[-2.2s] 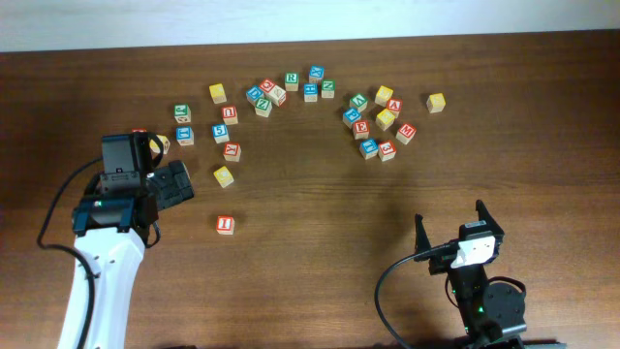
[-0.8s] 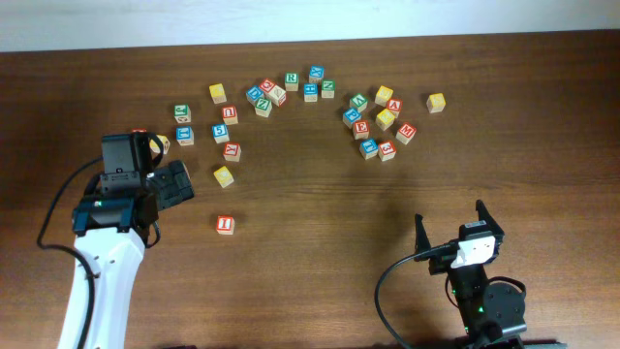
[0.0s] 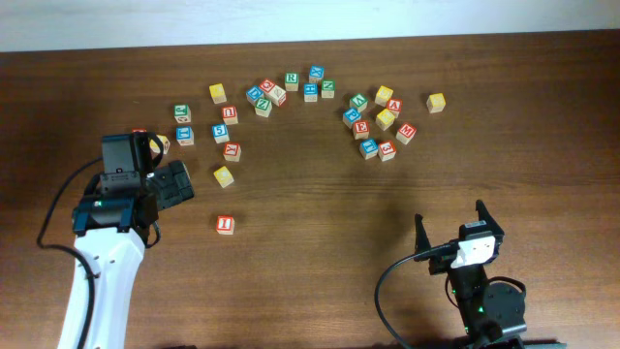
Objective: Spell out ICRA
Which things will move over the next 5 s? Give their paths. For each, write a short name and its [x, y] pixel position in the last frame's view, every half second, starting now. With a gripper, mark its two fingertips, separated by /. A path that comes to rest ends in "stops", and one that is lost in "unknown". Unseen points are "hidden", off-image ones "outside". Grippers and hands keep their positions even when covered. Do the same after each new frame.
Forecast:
robot's left gripper: [126, 198]/[177, 179] [126, 198]/[177, 179] [126, 198]/[177, 179] [126, 198]/[177, 179] [126, 198]/[177, 179] [126, 198]/[177, 179] [126, 198]/[177, 179] [126, 198]/[177, 179] [126, 198]/[177, 179] [126, 198]/[177, 179] [136, 189]/[178, 173]

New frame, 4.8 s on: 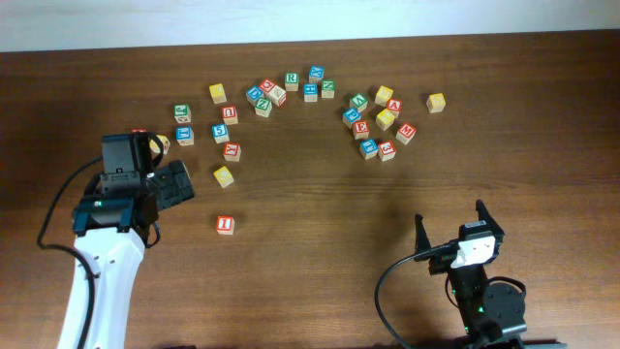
robot's left gripper: [127, 198]/[177, 179] [166, 175]/[166, 175] [172, 176]/[172, 176] [152, 145]/[152, 145] [171, 170]/[171, 170] [207, 163]/[209, 162] [205, 170]/[231, 162] [207, 166]/[226, 160] [210, 173]/[224, 169] [207, 176]/[228, 170] [211, 178]/[224, 174]

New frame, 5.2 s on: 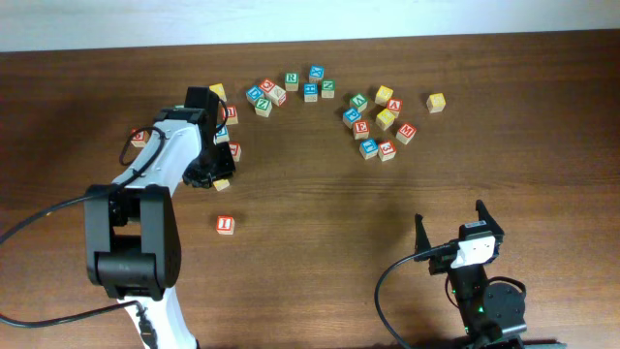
yellow letter block: [220, 180] [219, 182] [218, 182] [218, 182] [215, 184] [208, 188] hidden hidden hidden hidden hidden
robot's left gripper: [209, 182]/[225, 177] [209, 185]/[224, 182] [209, 180]/[224, 177] [209, 183]/[225, 181] [213, 182]/[221, 181] [198, 182]/[208, 180] [240, 194]/[251, 194] [266, 235]/[277, 236] [257, 243]/[267, 244] [256, 240]/[265, 241] [251, 235]/[262, 236]

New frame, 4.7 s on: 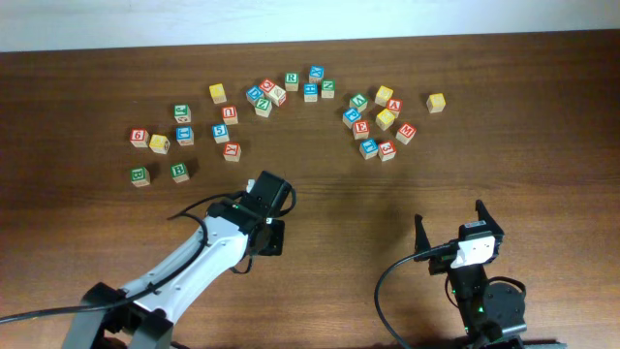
robot's left gripper: [257, 240]/[266, 240] [251, 234]/[261, 235] [251, 236]/[262, 237] [251, 235]/[262, 236] [251, 235]/[262, 236] [251, 236]/[262, 237] [248, 234]/[259, 235] [244, 234]/[262, 235] [246, 220]/[264, 221] [267, 218]/[274, 220] [272, 236]/[272, 236]

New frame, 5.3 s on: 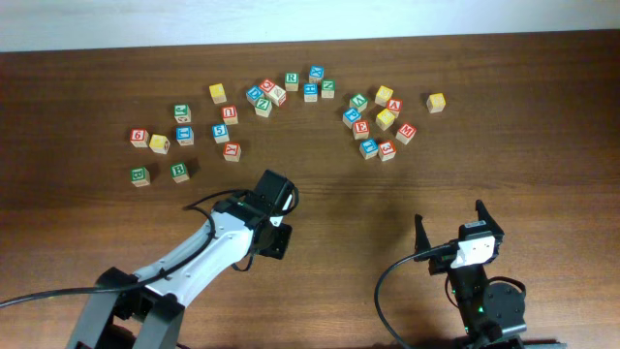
robot's left gripper: [270, 242]/[270, 242] [266, 241]/[266, 241] [264, 235]/[264, 235] [257, 234]/[257, 234] [258, 240]/[258, 240] [254, 230]/[254, 230] [258, 243]/[258, 243] [257, 251]/[257, 251] stops

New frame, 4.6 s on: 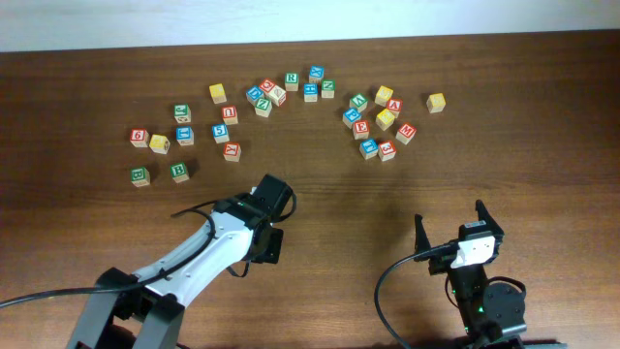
robot's left gripper: [257, 251]/[257, 251] [255, 250]/[255, 250] [254, 251]/[254, 251] [254, 251]/[254, 251] [254, 251]/[254, 251] [254, 251]/[254, 251] [254, 251]/[254, 251] [254, 250]/[254, 250] [243, 252]/[243, 252] stops

